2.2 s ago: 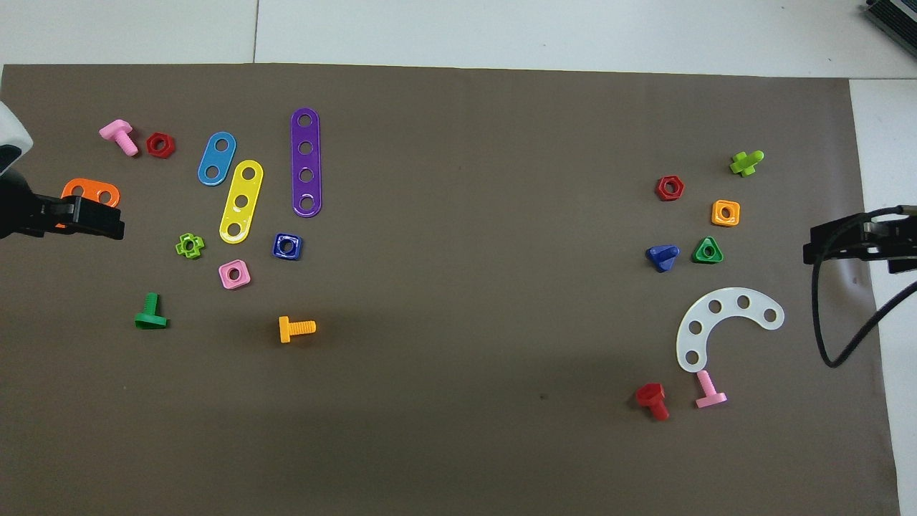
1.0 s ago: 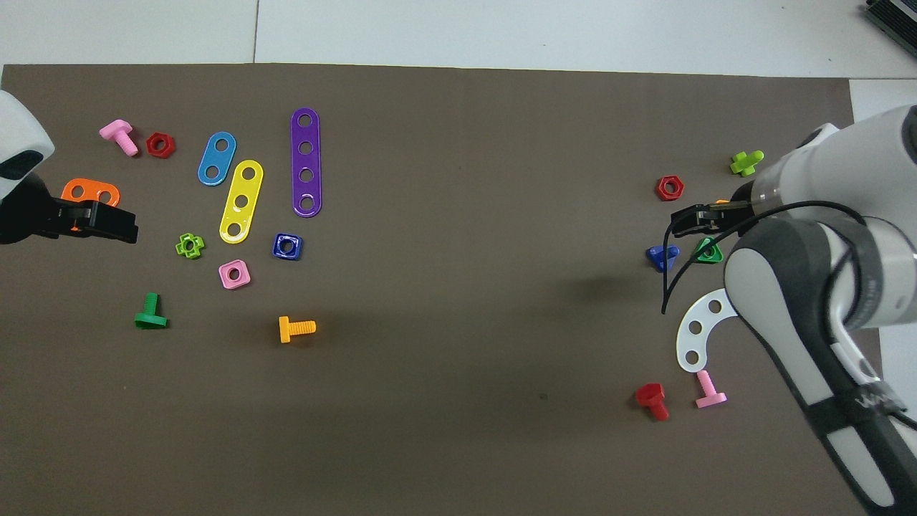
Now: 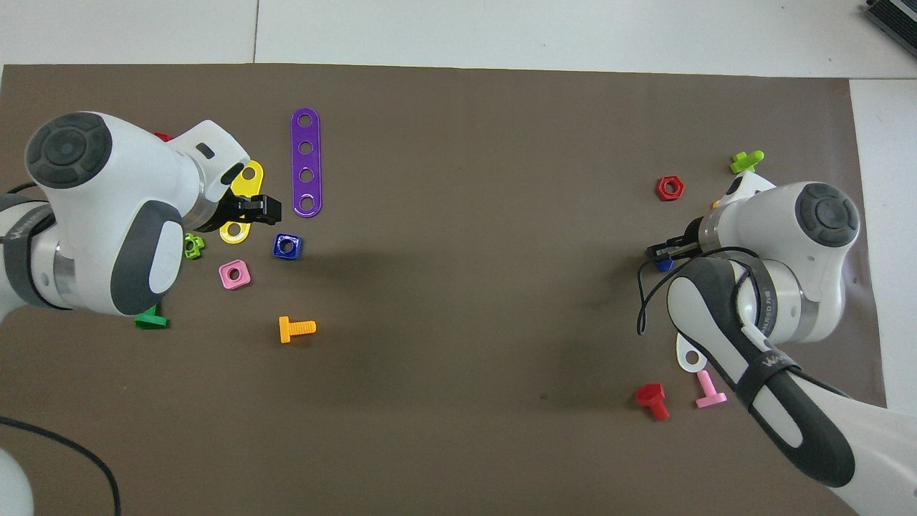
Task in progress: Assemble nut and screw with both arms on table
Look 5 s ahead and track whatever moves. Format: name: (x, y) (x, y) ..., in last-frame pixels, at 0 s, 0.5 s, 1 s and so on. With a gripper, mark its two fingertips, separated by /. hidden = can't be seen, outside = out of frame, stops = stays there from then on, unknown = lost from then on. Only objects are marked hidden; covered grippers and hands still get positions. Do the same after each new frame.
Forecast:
blue square nut: (288, 247) (288, 247) (288, 247) (288, 247) (287, 244) (283, 233) (287, 228) (299, 224) (359, 237) hidden hidden
blue screw: (662, 258) (662, 258) (656, 248) (650, 238) (621, 231) (539, 238) hidden hidden (450, 265) stops
robot's left gripper: (268, 214)/(215, 216) (306, 231)/(264, 230) (301, 241)/(264, 239) (299, 246)/(269, 244) (294, 241)/(270, 239) (292, 231)/(268, 229) (296, 225)/(271, 223) (310, 221)/(285, 220) (363, 230)/(337, 232) (428, 241)/(402, 244) (458, 249)/(433, 252)
robot's right gripper: (682, 246)/(653, 253) (677, 249)/(655, 254) (671, 248)/(659, 251) (669, 247)/(660, 250) (634, 214)/(623, 214) (512, 232)/(501, 231) (454, 256)/(443, 254) (465, 259)/(440, 254) (582, 213)/(526, 196) (762, 206)/(696, 192) (899, 246)/(817, 233)

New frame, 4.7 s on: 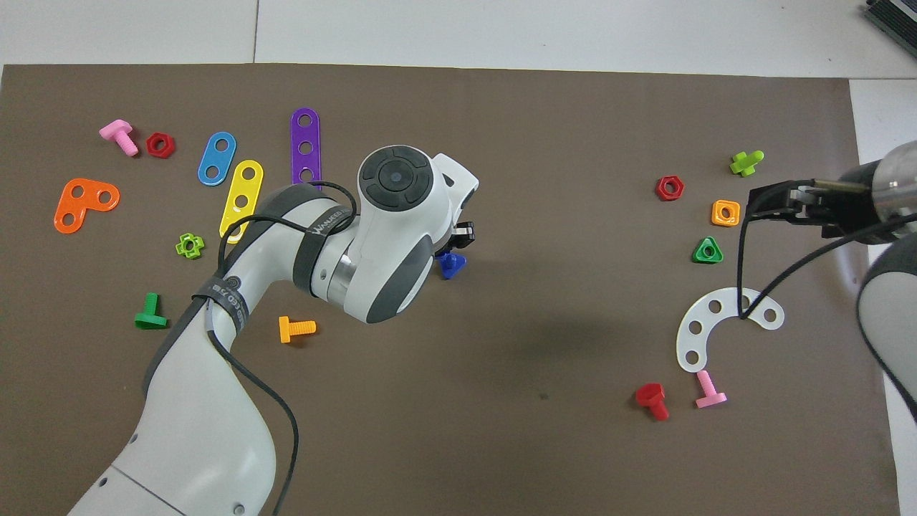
robot's left gripper: (444, 244)/(418, 247) (460, 249)/(434, 253) (459, 250)/(434, 254) (461, 257)/(436, 260) (461, 260)/(436, 263) (462, 258)/(437, 261) (473, 253)/(425, 259) (439, 219)/(390, 227) (280, 176)/(222, 182) (148, 194)/(81, 200) (132, 211)/(55, 215)
robot's right gripper: (820, 227)/(748, 213) (914, 252)/(830, 240) (900, 266)/(818, 254) (898, 273)/(816, 260) stops

